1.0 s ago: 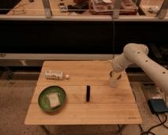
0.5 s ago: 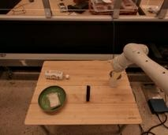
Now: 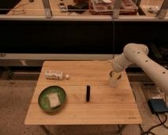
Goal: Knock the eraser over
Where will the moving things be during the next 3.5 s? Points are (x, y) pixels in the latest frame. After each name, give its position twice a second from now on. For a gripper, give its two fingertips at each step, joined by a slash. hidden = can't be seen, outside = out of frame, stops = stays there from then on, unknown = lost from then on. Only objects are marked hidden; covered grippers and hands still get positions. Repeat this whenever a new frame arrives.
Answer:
robot's right gripper: (111, 79)/(105, 63) (111, 79)/(105, 63) (111, 79)/(105, 63) (108, 81)/(100, 65) (107, 92)/(104, 85) (105, 102)/(105, 100) (100, 106)/(99, 105) (87, 105)/(86, 104)

